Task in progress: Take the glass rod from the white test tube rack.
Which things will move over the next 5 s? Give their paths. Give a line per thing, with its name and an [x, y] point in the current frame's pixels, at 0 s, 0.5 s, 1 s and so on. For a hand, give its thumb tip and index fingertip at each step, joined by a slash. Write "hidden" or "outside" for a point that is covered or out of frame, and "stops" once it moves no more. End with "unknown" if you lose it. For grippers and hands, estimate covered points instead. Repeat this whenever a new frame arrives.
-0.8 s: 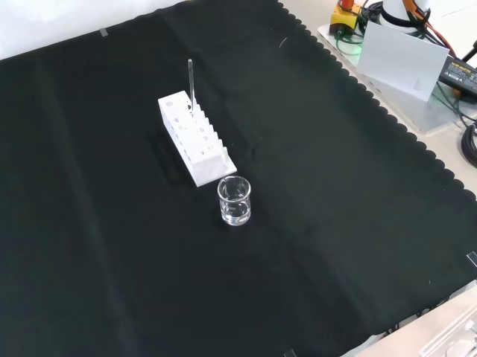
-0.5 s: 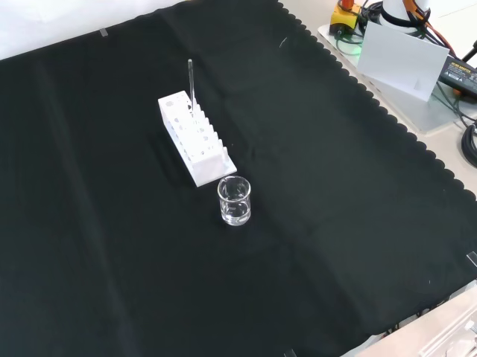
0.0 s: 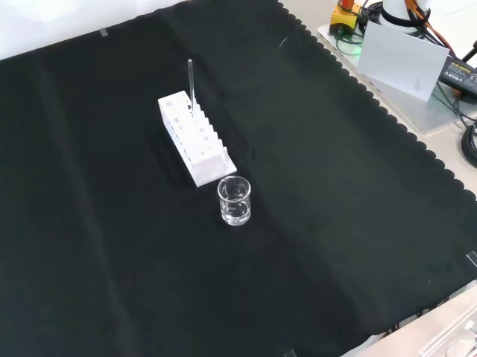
white and black robot hand: outside outside outside outside outside outside outside [215, 6]/[160, 0] [208, 22]/[157, 11] [204, 36]/[158, 30] [200, 41]/[159, 36]

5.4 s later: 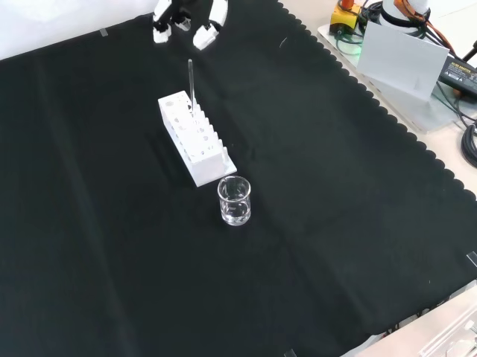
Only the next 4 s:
clear glass rod: [192, 99] [192, 99] [192, 99] [192, 99] [191, 100] [191, 94] [189, 78] [191, 59] [195, 48]
white and black robot hand: [198, 45]/[160, 40] [205, 57]/[167, 53] [208, 65]/[167, 60] [210, 74]/[175, 71] [202, 77]/[181, 77] [196, 69]/[186, 70] [197, 49]/[186, 50] [202, 26]/[191, 26] [209, 11]/[198, 10]

